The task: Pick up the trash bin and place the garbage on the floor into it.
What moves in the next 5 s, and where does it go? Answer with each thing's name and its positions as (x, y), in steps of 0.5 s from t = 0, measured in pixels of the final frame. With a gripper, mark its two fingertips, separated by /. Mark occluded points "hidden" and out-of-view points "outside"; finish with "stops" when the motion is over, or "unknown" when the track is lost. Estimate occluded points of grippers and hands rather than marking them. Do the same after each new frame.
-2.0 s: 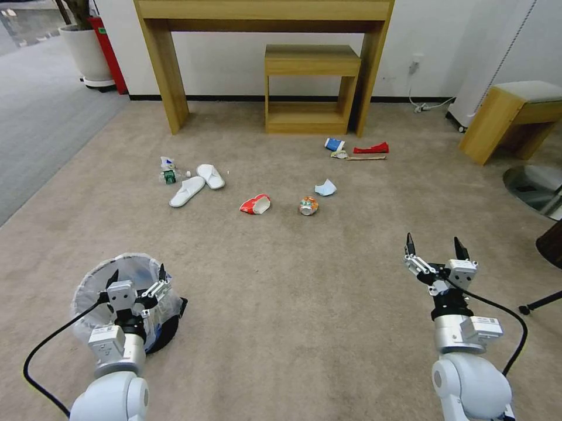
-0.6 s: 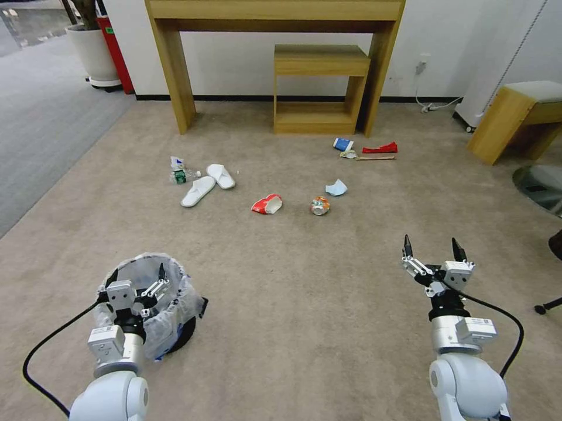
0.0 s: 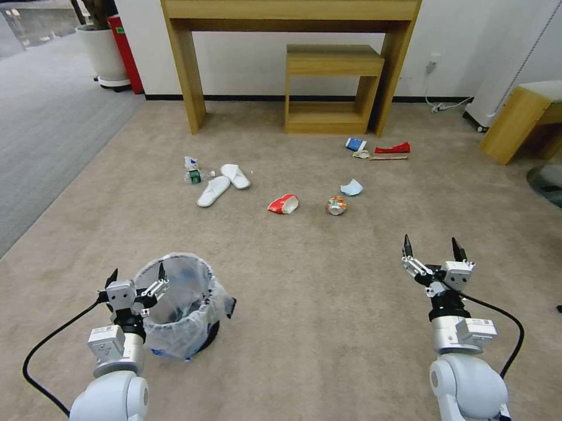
trash bin with plastic liner: (182, 306) (209, 305) (231, 305) (229, 305) (229, 309) (228, 316) stops
robot's left gripper: (119, 274)/(164, 267) (119, 274)/(164, 267) (119, 277)/(164, 269) (125, 276)/(169, 269) (124, 276)/(168, 269) (124, 276)/(168, 269) (137, 277)/(179, 270) (175, 283)/(213, 277) (177, 295)/(213, 287) (168, 300)/(204, 291) (164, 315)/(200, 304)

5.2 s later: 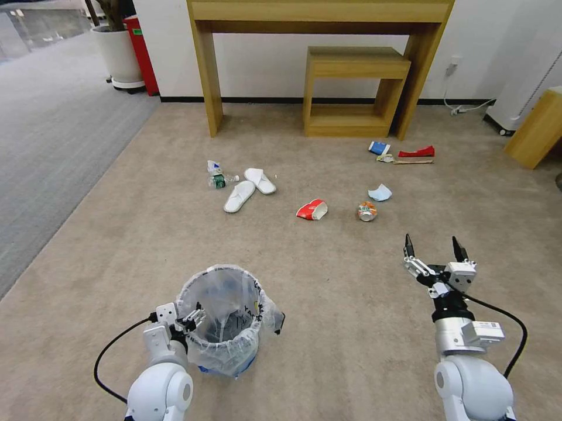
robot's left gripper: (165, 317)/(201, 306) (166, 319)/(203, 306) (162, 322)/(199, 309) (162, 322)/(198, 308) (163, 323)/(196, 311) (164, 325)/(196, 313) (164, 327)/(195, 315) (171, 326)/(190, 319) (177, 326)/(188, 322) (184, 326)/(191, 323) (189, 320)/(190, 319)

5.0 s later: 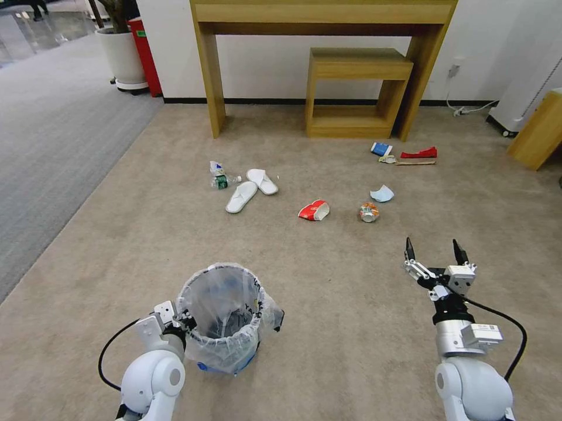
trash bin with plastic liner: (227, 318) (225, 317) (218, 319) (210, 320) (202, 313) (197, 303) (194, 302) stops
robot's left gripper: (189, 320)/(190, 319) (185, 318)/(186, 318) (176, 320)/(177, 320) (167, 316)/(168, 315) (157, 301)/(158, 300) (151, 291)/(152, 290) (147, 293)/(148, 292) stops

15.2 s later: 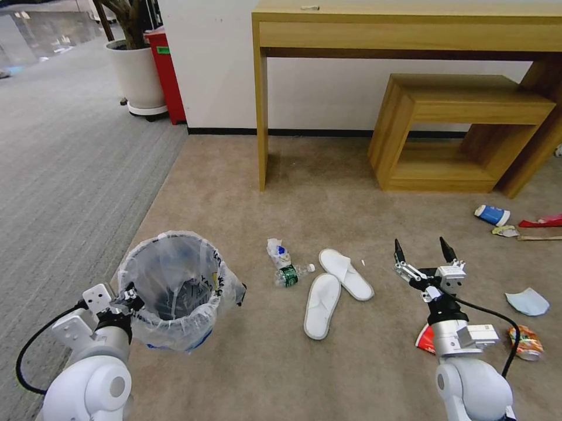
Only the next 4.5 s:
robot's right gripper: (442, 240)/(397, 242) (439, 241)/(395, 243) (435, 243)/(392, 245) (418, 254)/(378, 254) (393, 270)/(362, 269) (386, 290)/(354, 285) (366, 311)/(334, 308) (352, 325)/(320, 324) (347, 332)/(314, 333) (350, 329)/(318, 331)

